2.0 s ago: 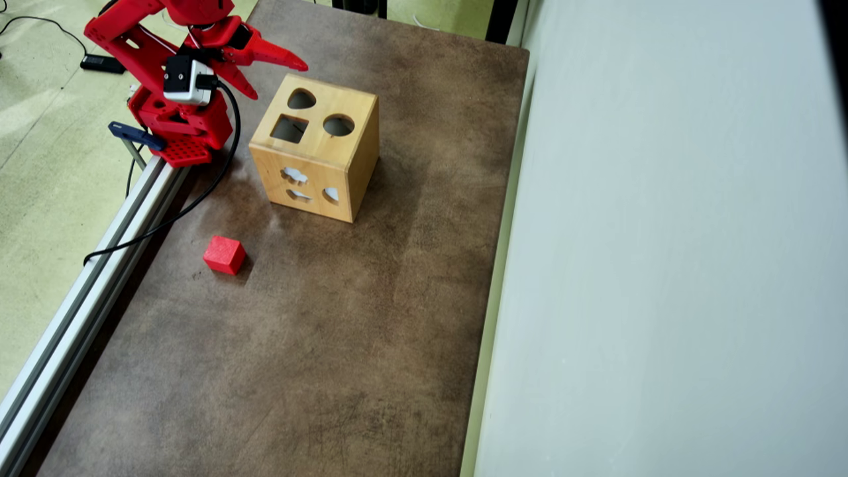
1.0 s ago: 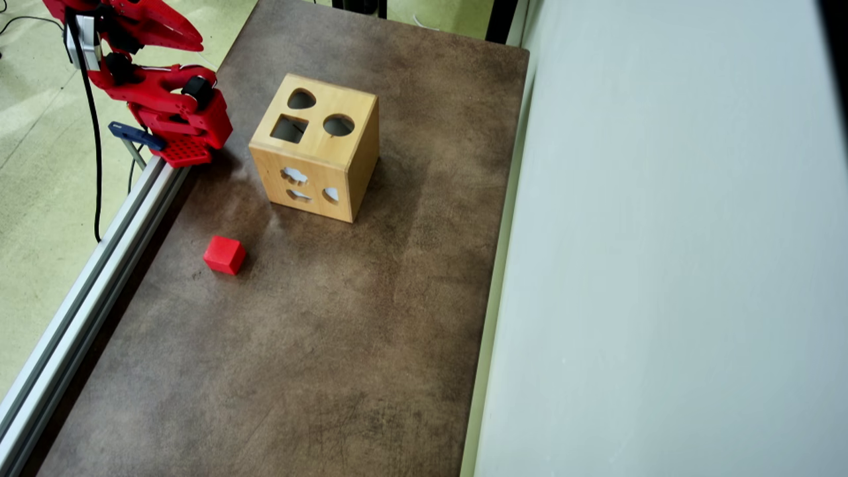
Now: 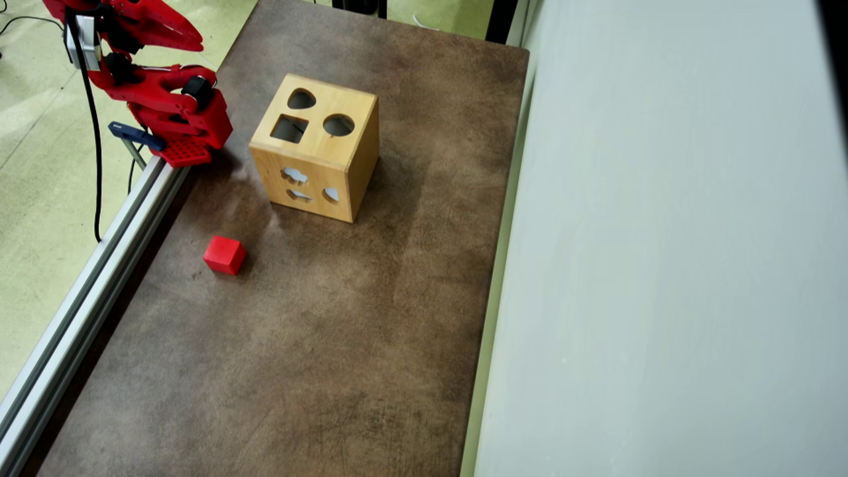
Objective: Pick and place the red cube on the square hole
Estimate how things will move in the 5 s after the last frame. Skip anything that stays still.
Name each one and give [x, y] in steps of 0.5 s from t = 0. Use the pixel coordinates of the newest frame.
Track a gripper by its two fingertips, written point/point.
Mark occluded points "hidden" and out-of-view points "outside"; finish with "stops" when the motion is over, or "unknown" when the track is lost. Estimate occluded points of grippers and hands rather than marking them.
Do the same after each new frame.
gripper: [209, 51]/[209, 48] [212, 46]/[213, 43] [236, 70]/[238, 69] [232, 118]/[234, 119] [202, 157]/[205, 159] [183, 181]/[187, 182] [184, 184]/[188, 185] [184, 191]/[189, 192] [182, 197]/[198, 200] [180, 200]/[218, 210] [182, 204]/[221, 214]

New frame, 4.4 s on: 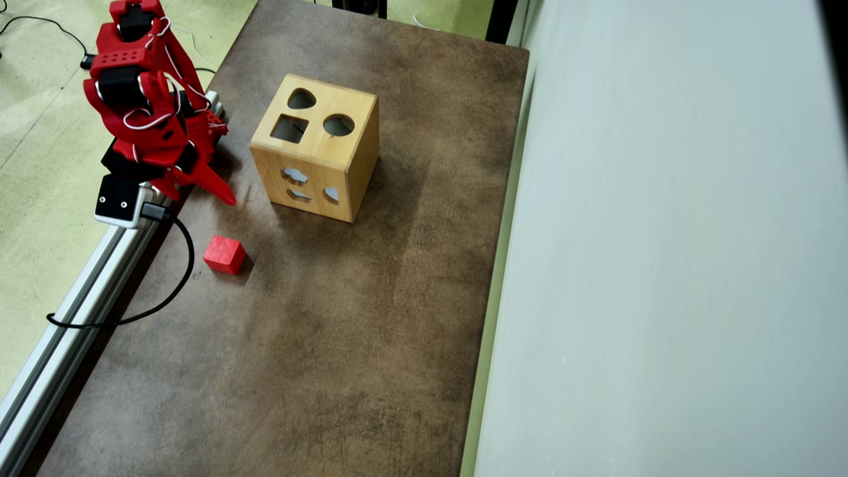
gripper: [180, 200]/[217, 209] [181, 202]/[220, 212] [185, 208]/[225, 220] [192, 215]/[231, 228] [197, 225]/[235, 238] [202, 230]/[239, 242] [203, 237]/[241, 249] [201, 241]/[237, 255] [204, 244]/[240, 258] [205, 250]/[238, 263] [205, 250]/[224, 257]

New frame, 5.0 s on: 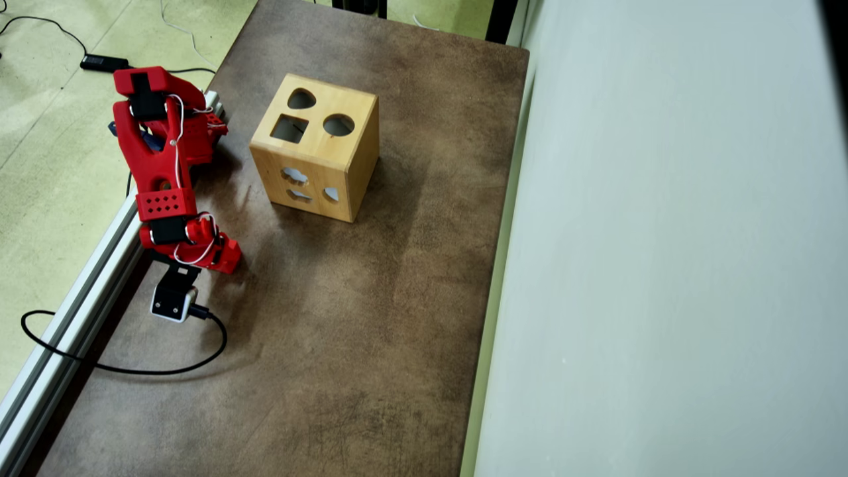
red cube: [221, 256] [221, 256] [221, 256] [221, 256] [212, 240] [203, 224] [193, 209] [197, 189] [220, 159] [274, 111] [291, 111]
gripper: [205, 250]/[224, 257] [205, 250]/[224, 257] [205, 250]/[224, 257] [205, 250]/[223, 257] [199, 253]/[218, 260] [190, 244]/[209, 251] [178, 204]/[197, 212] [169, 184]/[184, 192] [198, 163]/[210, 168] [260, 113]/[275, 111] [280, 106]/[297, 107]

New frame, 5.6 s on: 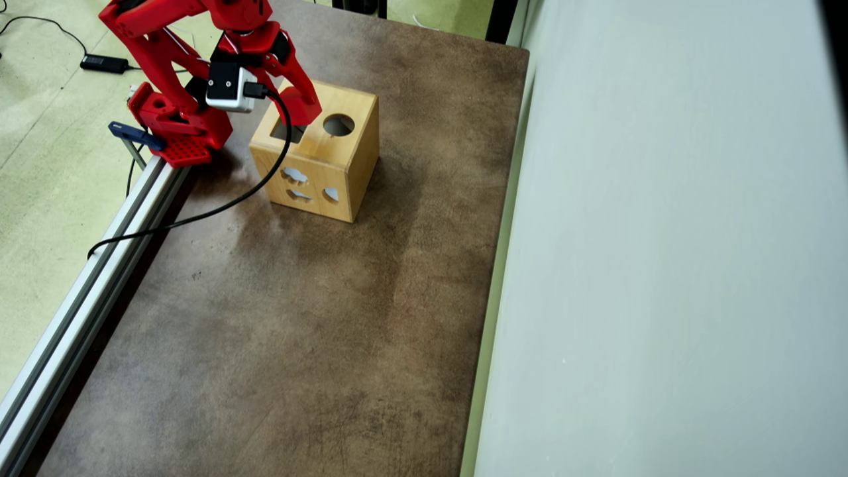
gripper: [283, 104]/[301, 105] [277, 111]/[296, 114] [274, 113]/[293, 117] [272, 114]/[291, 118] [270, 115]/[289, 119] [270, 115]/[289, 119] [267, 110]/[304, 115] [267, 109]/[307, 115] [265, 105]/[305, 109] [259, 93]/[295, 90] [241, 72]/[266, 54]

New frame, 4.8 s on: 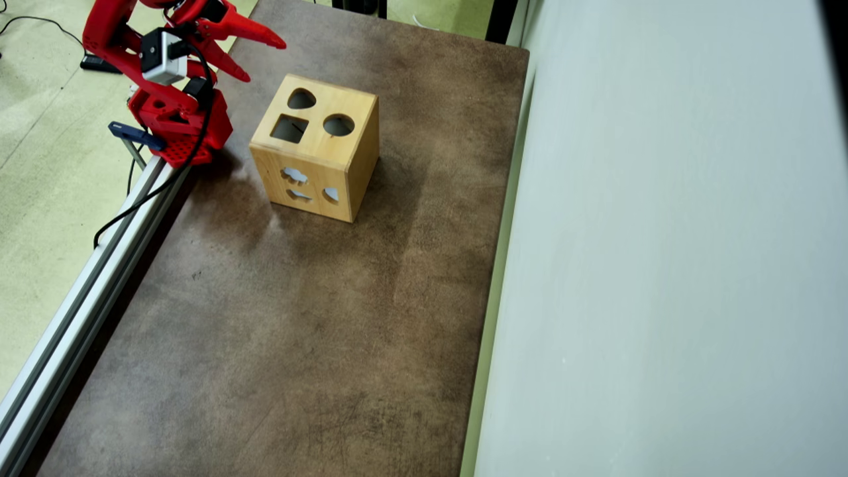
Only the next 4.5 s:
gripper: [249, 81]/[280, 69] [231, 63]/[250, 39] [209, 47]/[212, 11] [202, 43]/[201, 5] [207, 49]/[209, 14] [208, 50]/[208, 45] stops

